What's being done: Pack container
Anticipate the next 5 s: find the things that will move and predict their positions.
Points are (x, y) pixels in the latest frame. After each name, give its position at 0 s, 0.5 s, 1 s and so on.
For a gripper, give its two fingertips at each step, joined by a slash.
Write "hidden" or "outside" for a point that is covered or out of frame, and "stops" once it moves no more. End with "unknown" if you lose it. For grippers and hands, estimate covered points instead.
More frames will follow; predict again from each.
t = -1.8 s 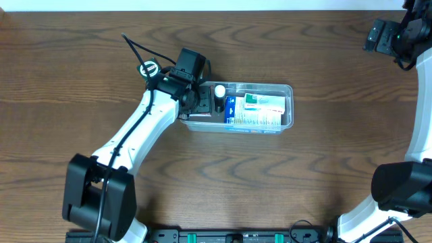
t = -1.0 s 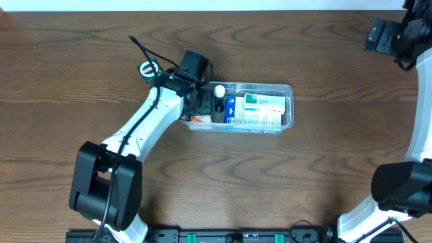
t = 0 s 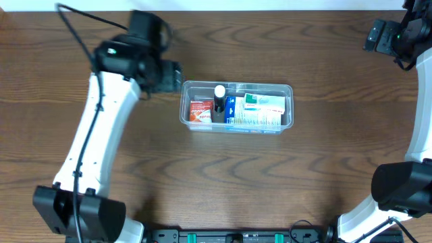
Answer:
dark green box with round white logo: hidden (150, 71) (150, 71) (150, 71) (150, 72) (148, 73) (152, 76) (194, 90) (203, 100) (200, 104) (200, 106)
robot's left gripper: (144, 81)/(176, 81) (126, 56)/(154, 52) (138, 69)/(162, 62) (141, 76)/(163, 66) (143, 76)/(160, 68) (142, 84)/(158, 78) (140, 78)/(160, 75) (189, 90)/(209, 91) (195, 102)/(214, 103) (192, 106)/(210, 106) (190, 108)/(211, 108)

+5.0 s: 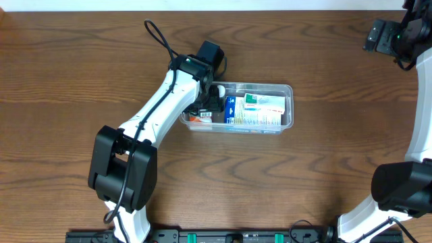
robot's left gripper: (190, 108)/(211, 108) (189, 108)/(213, 108) (176, 107)/(209, 107) (151, 100)/(191, 98) (83, 113)/(129, 102) (93, 116)/(132, 110) (113, 134)/(147, 131) stops
robot's right gripper: (372, 40)/(411, 51) (372, 40)/(411, 51) (372, 40)/(411, 51) (372, 40)/(411, 51) (372, 40)/(411, 51) (372, 40)/(411, 51) (372, 40)/(411, 51) (372, 40)/(411, 51) (372, 40)/(411, 51) (363, 29)/(407, 38) (362, 32)/(418, 36)

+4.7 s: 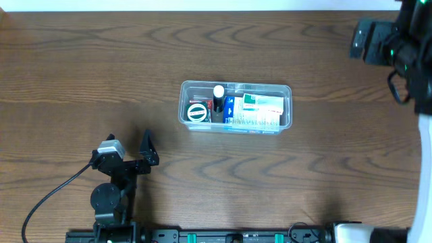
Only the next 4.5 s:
robot's right gripper: (358, 28)/(407, 34) (373, 20)/outside (345, 73)/(395, 71) (331, 94)/(376, 89) (326, 100)/(370, 94) (318, 124)/(357, 119) (310, 138)/(345, 132) stops

